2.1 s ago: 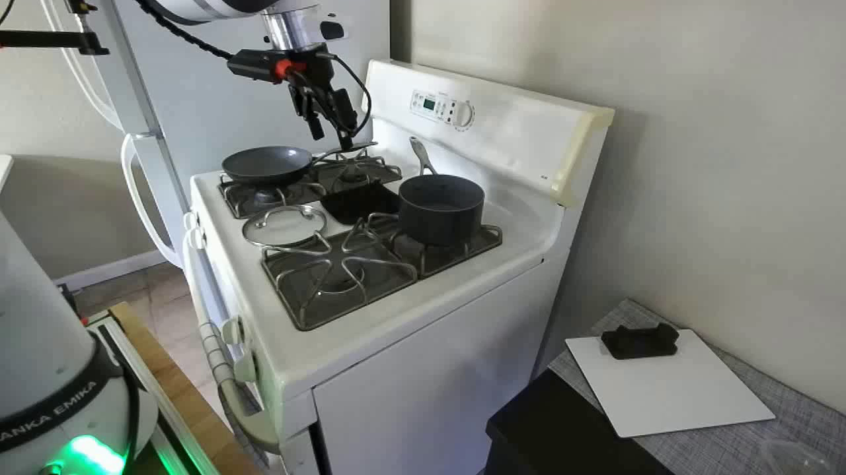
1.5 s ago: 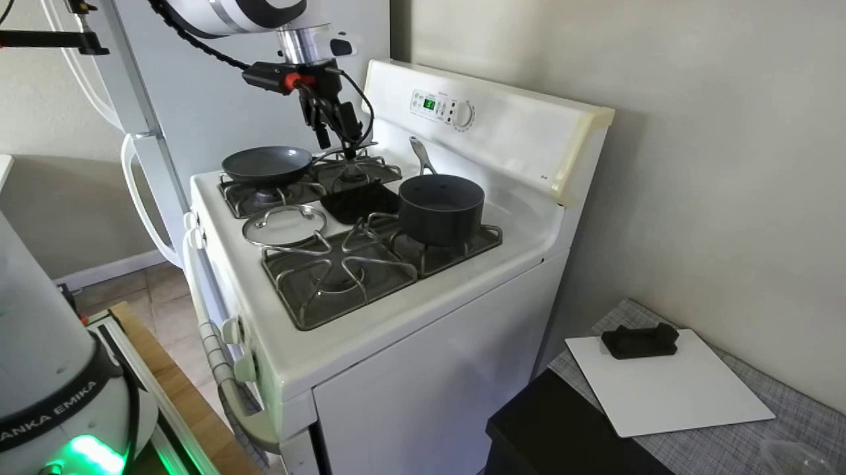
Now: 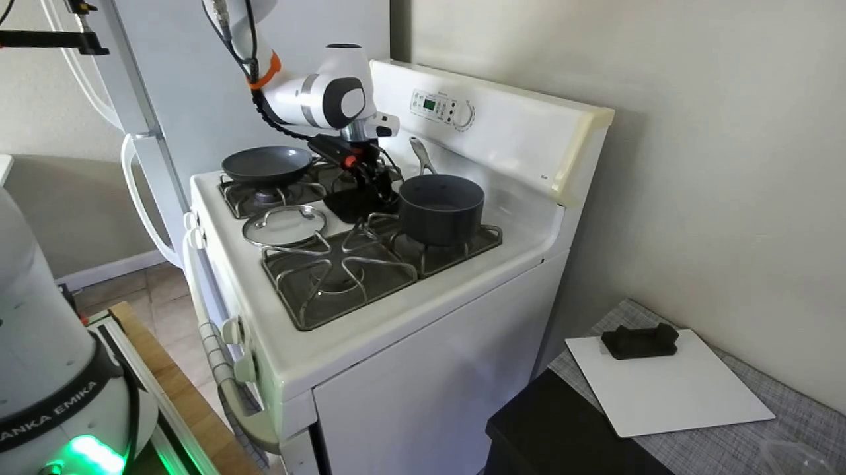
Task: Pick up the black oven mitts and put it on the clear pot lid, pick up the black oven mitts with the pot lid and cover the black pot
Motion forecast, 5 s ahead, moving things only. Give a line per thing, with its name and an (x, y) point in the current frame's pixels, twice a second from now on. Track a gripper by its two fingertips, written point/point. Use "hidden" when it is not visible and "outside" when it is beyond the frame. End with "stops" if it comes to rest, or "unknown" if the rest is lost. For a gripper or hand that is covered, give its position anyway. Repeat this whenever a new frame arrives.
black oven mitt: (364, 203) (367, 203) (368, 202) (368, 202) (368, 202) (368, 202) (366, 202) (361, 200) (356, 199) (346, 199) (325, 203)
gripper: (381, 203)/(364, 192) (377, 196)/(372, 193) (373, 195)/(373, 195) (381, 199)/(370, 193) (391, 203)/(369, 194) (388, 205)/(370, 198) (382, 205)/(377, 203) (377, 205)/(374, 204) (370, 204)/(368, 203) (359, 196)/(357, 195) (337, 201)/(334, 200)

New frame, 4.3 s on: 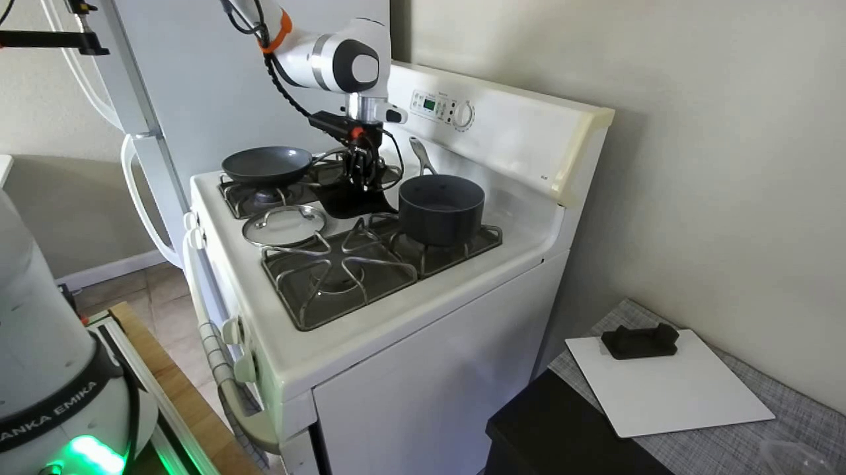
black oven mitt: (353, 198) (332, 202) (311, 205) (295, 208) (293, 208) (292, 208) (287, 213) (283, 219) stops
gripper: (365, 199)/(362, 198) (345, 198)/(342, 196) (322, 206)/(320, 204) (306, 207)/(304, 205) (301, 209)/(299, 208) (306, 200)/(304, 199) (298, 200)/(296, 198) (291, 204)/(288, 201) (297, 205)/(282, 192) (293, 212)/(273, 196) (288, 219)/(266, 204)

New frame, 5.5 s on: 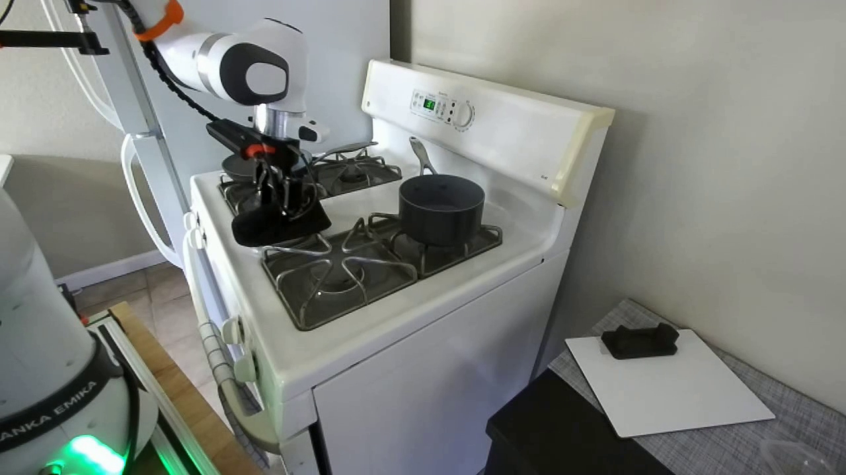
black oven mitt: (280, 223) (279, 223) (283, 219) (296, 215) (306, 208) (312, 191) (321, 169) (336, 146) (360, 134) (384, 139) (408, 152)
clear glass pot lid: (278, 228) (279, 228) (283, 227) (295, 223) (305, 217) (313, 200) (323, 178) (338, 156) (361, 145) (385, 150) (409, 162)
gripper: (285, 223)/(267, 209) (281, 219)/(275, 214) (283, 216)/(279, 212) (296, 214)/(292, 211) (305, 206)/(301, 203) (309, 191)/(305, 187) (317, 168)/(313, 164) (336, 146)/(331, 142) (357, 131)/(354, 127) (392, 143)/(390, 139) (414, 157)/(412, 153)

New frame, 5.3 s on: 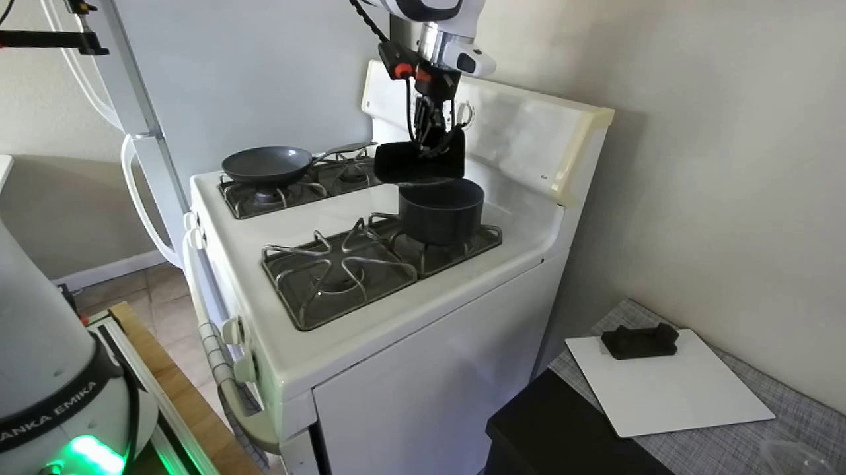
black oven mitt: (420, 160) (426, 166) (432, 172) (437, 176) (438, 177) (440, 178) (441, 180) stops
clear glass pot lid: (422, 169) (428, 175) (434, 182) (438, 186) (439, 188) (440, 189) (440, 190) (440, 191) (440, 191) hidden hidden
gripper: (421, 161)/(419, 156) (427, 166)/(426, 162) (433, 172)/(432, 168) (438, 178)/(437, 173) (440, 179)/(439, 174) (440, 179)/(440, 175) (441, 180)/(441, 176) (441, 183)/(441, 179) (442, 186)/(441, 174) (443, 181)/(441, 160) (447, 161)/(442, 142)

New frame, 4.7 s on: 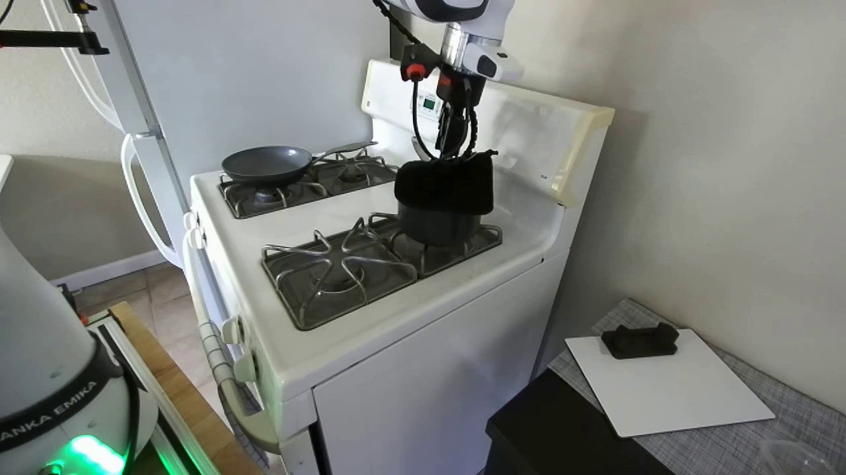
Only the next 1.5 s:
gripper: (443, 173)/(440, 153) (464, 143)/(453, 126) (473, 112)/(455, 99) (466, 95)/(448, 82)

